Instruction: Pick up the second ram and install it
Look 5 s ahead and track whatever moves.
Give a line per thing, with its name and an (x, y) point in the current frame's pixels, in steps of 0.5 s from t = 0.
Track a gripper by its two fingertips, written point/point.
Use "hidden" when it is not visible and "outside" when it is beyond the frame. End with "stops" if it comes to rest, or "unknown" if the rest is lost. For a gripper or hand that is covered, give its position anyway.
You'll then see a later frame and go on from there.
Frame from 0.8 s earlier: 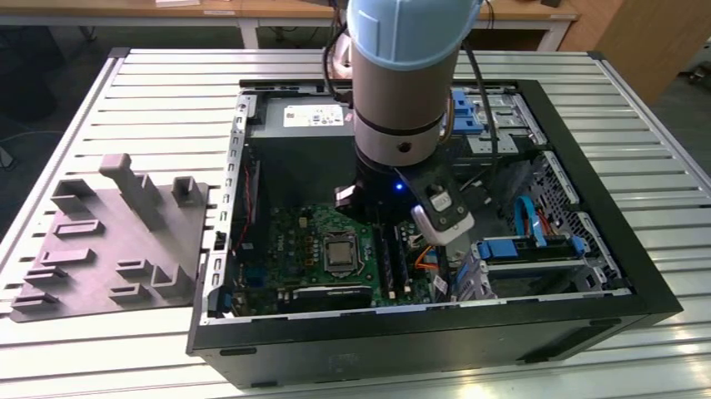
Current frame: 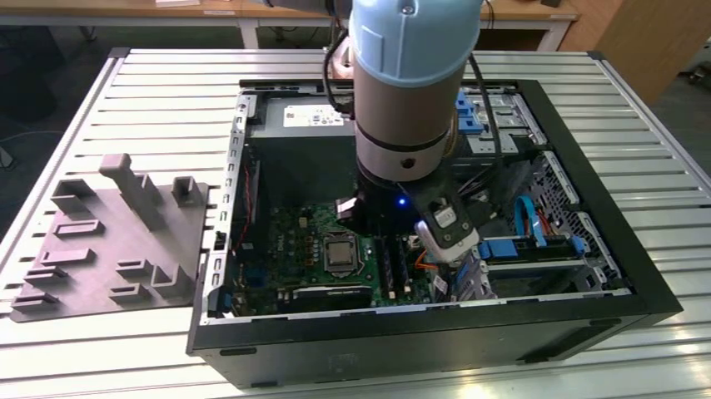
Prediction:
gripper: (392, 248)/(392, 248) (394, 256)/(393, 256) (394, 259)/(394, 259) (395, 259)/(395, 259) (396, 261)/(396, 261) (396, 264)/(396, 264) stops

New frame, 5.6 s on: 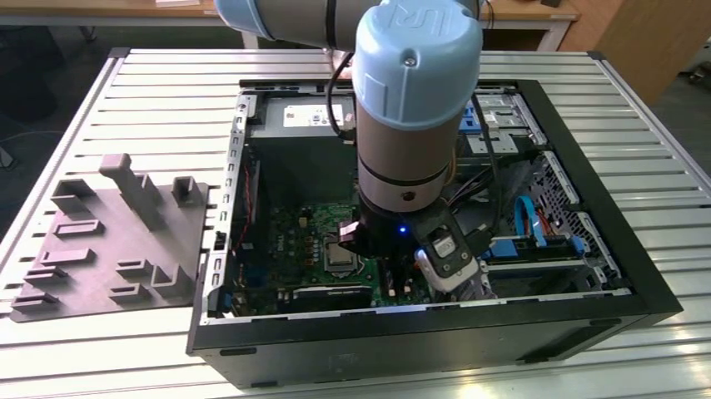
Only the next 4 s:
gripper: (394, 269)/(394, 269) (394, 270)/(394, 270) (394, 270)/(394, 270) (395, 265)/(395, 265) (397, 259)/(396, 259) (397, 258)/(396, 258) (395, 250)/(395, 250) (393, 241)/(393, 241) (392, 236)/(392, 236)

